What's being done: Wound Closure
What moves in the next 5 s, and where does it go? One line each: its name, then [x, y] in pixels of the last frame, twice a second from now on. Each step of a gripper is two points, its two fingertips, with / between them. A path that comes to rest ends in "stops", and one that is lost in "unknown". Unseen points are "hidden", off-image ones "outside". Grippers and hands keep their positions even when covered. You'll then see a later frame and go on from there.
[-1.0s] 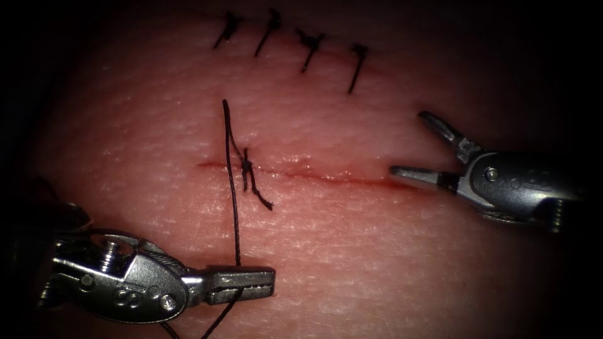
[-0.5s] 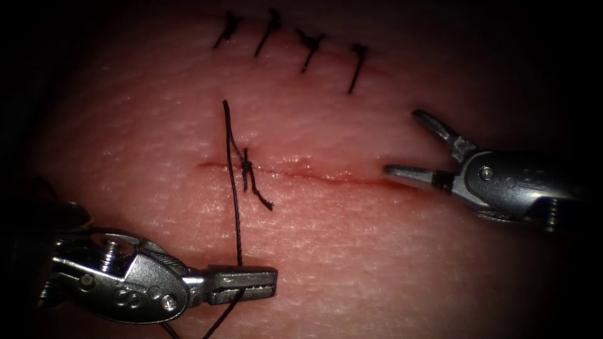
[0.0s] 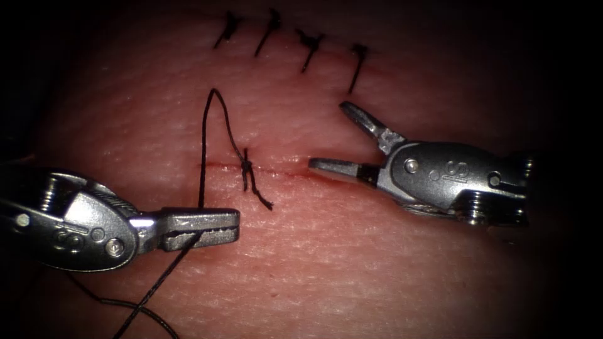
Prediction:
black suture thread: [188, 245] [106, 218] [68, 190] [53, 176] [54, 173] [55, 175] [55, 178] [55, 181] [57, 184] [72, 212] [96, 251]
left gripper: [238, 218]/[238, 234] [215, 126]/[215, 146] [207, 45]/[208, 65] [209, 1]/[211, 13] [215, 0]/[217, 5] [217, 1]/[218, 12] [217, 3]/[218, 22] [218, 5]/[219, 24] [220, 6]/[221, 25] [245, 21]/[245, 40] [275, 56]/[274, 74]
right gripper: [342, 105]/[309, 164] [255, 81]/[222, 138] [237, 92]/[205, 147] [214, 95]/[184, 148] [199, 95]/[169, 147] [195, 97]/[171, 137] [189, 107]/[180, 121] [215, 111]/[209, 121] [250, 114]/[244, 124] [354, 123]/[337, 158] [439, 130]/[411, 184]

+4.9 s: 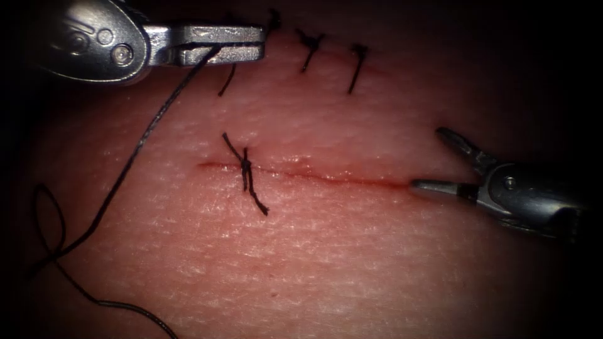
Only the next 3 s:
black suture thread: [85, 235] [141, 315] [254, 315] [331, 263] [403, 250] [445, 279] [450, 279]
left gripper: [264, 34]/[264, 52] [318, 145]/[317, 163] [399, 269]/[394, 284] [432, 313]/[428, 319] [440, 334]/[437, 338] [410, 314]/[411, 338] [387, 285]/[394, 338]
right gripper: [438, 130]/[411, 185] [442, 128]/[414, 183] [464, 123]/[437, 178] stops

